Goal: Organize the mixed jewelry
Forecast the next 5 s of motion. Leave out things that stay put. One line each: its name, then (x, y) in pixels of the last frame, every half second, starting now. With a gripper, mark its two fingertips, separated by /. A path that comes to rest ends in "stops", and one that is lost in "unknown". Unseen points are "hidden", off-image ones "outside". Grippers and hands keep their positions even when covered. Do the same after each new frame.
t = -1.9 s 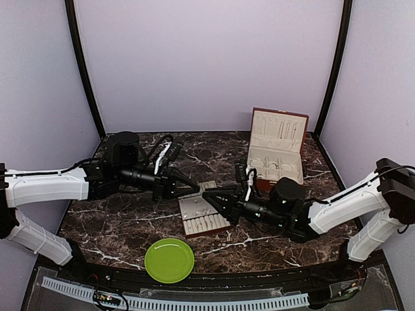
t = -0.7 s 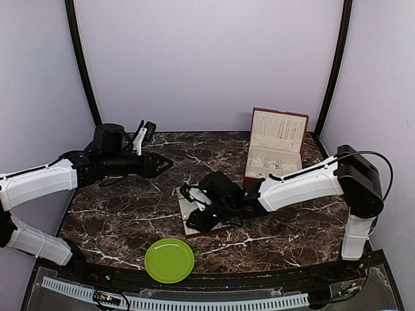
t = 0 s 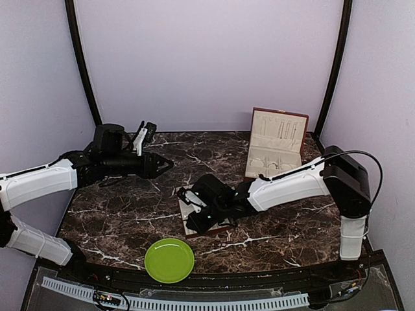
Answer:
robot's right gripper: (188, 226)/(190, 225) (188, 226)/(189, 225) (190, 223)/(191, 223) (206, 202)/(207, 202) (217, 197)/(217, 197) (218, 200)/(218, 200) (220, 204)/(220, 204) stops

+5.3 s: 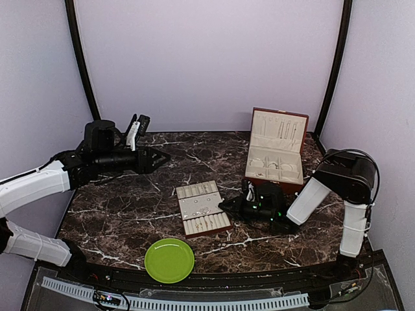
robot's right gripper: (220, 205)/(220, 205) (221, 205)/(221, 206) (223, 206)/(223, 206) (225, 205)/(225, 205) (227, 205)/(227, 205) (228, 206)/(229, 206) (230, 204)/(231, 206) (231, 199)/(235, 202) (222, 192)/(234, 193) (223, 204)/(237, 202) (224, 205)/(237, 203)

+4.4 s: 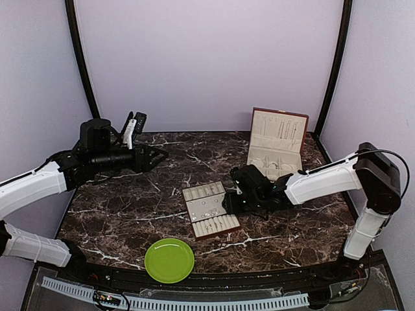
robot's right gripper: (223, 204)/(237, 202) (224, 205)/(237, 203) (226, 206)/(238, 204) (227, 207)/(240, 205) (228, 200)/(235, 200) (228, 204)/(231, 203) (229, 205)/(231, 205) (230, 205)/(231, 205) (231, 210)/(233, 210) (234, 210)/(238, 209) (245, 195)/(259, 194)

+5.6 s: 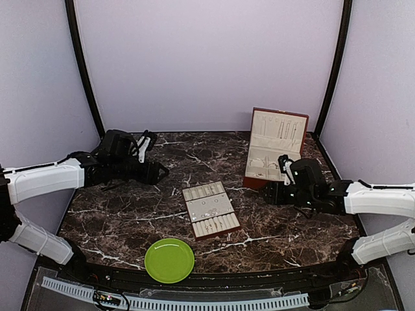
beige jewelry insert tray: (210, 211) (210, 211) (209, 209) (204, 200) (198, 181) stops
red-brown jewelry box: (276, 152) (276, 152) (276, 152) (276, 152) (276, 152) (276, 152) (276, 152) (276, 152) (276, 152) (275, 153) (270, 164)
robot's left gripper: (155, 168)/(168, 172) (147, 168)/(160, 172) (142, 158)/(156, 162) (140, 156)/(154, 161) (136, 155)/(151, 160) (132, 154)/(148, 159) stops
robot's right gripper: (260, 190)/(277, 190) (241, 223)/(258, 215) (227, 237)/(245, 222) (209, 226)/(229, 214) (197, 201)/(219, 192) (207, 173)/(232, 167) (271, 163)/(296, 166) (301, 169)/(318, 173) (297, 176)/(308, 178) (299, 180)/(302, 180) (300, 189)/(301, 189)

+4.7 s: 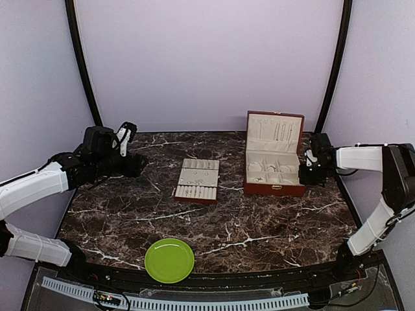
red-brown jewelry box: (274, 155) (268, 170) (260, 178) (251, 185) (245, 185) stops
robot's left gripper: (131, 155)/(147, 161) (133, 157)/(150, 163) (136, 156)/(151, 162) (136, 156)/(151, 161) (138, 158)/(154, 163) (136, 165)/(151, 168) (126, 200)/(139, 198) (134, 214)/(144, 215) (133, 213)/(140, 213) (136, 213)/(139, 213) (136, 215)/(140, 215)
robot's right gripper: (301, 181)/(302, 181) (299, 194)/(301, 194) (292, 204)/(294, 204) (284, 214)/(286, 214) (271, 213)/(280, 214) (272, 189)/(292, 192) (280, 183)/(301, 184) (281, 186)/(301, 189) (280, 188)/(300, 191) stops

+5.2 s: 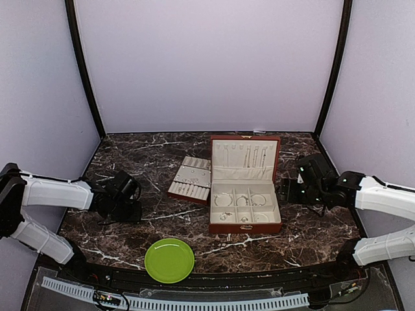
robot's left gripper: (136, 216)/(140, 216) (138, 215)/(139, 215) (140, 209)/(141, 209) (138, 204)/(143, 204) (154, 196)/(160, 195) (154, 194)/(162, 194) (154, 191)/(159, 191) (155, 192)/(155, 192) (154, 207)/(155, 207) (163, 194)/(163, 194) (175, 190)/(175, 190)
robot's right gripper: (277, 189)/(296, 192) (276, 189)/(296, 192) (276, 189)/(296, 191) (275, 187)/(294, 190) (274, 186)/(293, 189) (271, 187)/(290, 190) (269, 185)/(288, 188) (270, 185)/(288, 187) (271, 183)/(289, 186) (266, 179)/(282, 182) (229, 187)/(241, 183)

